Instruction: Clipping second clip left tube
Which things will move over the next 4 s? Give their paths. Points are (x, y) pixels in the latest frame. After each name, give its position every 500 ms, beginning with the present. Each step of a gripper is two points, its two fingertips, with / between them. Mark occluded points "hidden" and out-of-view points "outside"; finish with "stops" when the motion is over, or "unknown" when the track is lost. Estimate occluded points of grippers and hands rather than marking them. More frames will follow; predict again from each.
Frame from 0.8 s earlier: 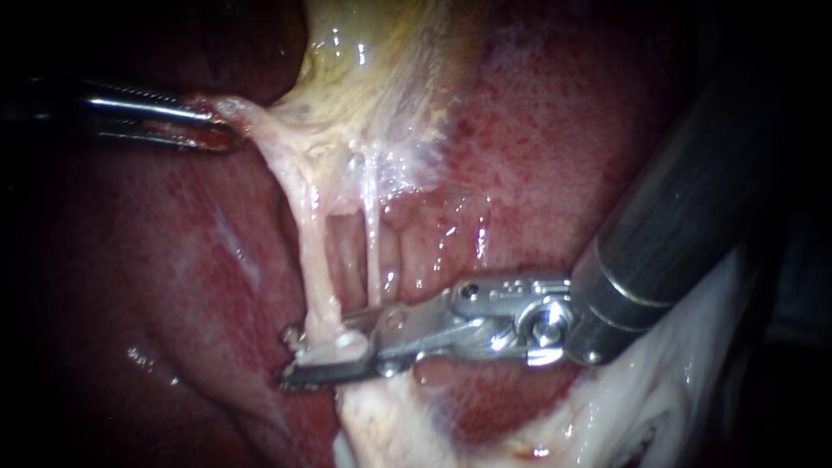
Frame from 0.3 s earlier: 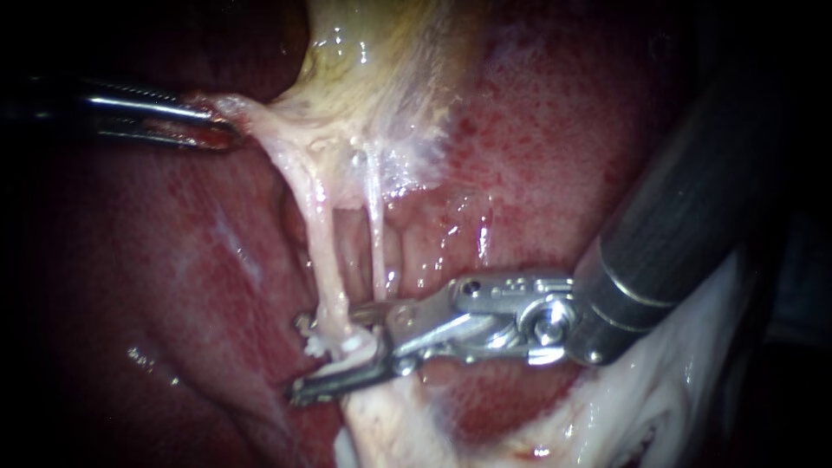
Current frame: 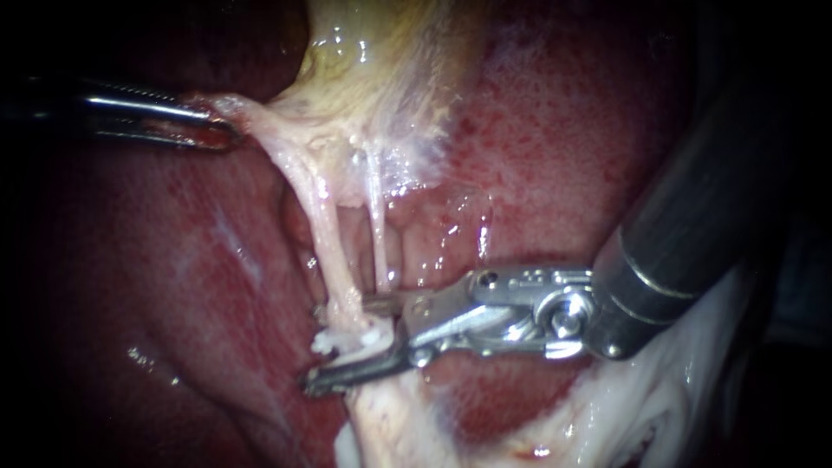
white surgical clip: (355, 342) (358, 338) (356, 335) (352, 331) (329, 336) (311, 343) (306, 355) (302, 365) (298, 364)
thick pale pink duct: (331, 255) (333, 255) (331, 254) (330, 252) (320, 255) (313, 258) (313, 264) stops
right gripper: (303, 385)/(316, 311) (311, 380)/(325, 312) (307, 374)/(322, 317) (304, 369)/(312, 338) (275, 377)/(285, 324) (253, 384)/(264, 321) (247, 394)/(254, 338) (246, 392)/(249, 354) (243, 374)/(246, 356)

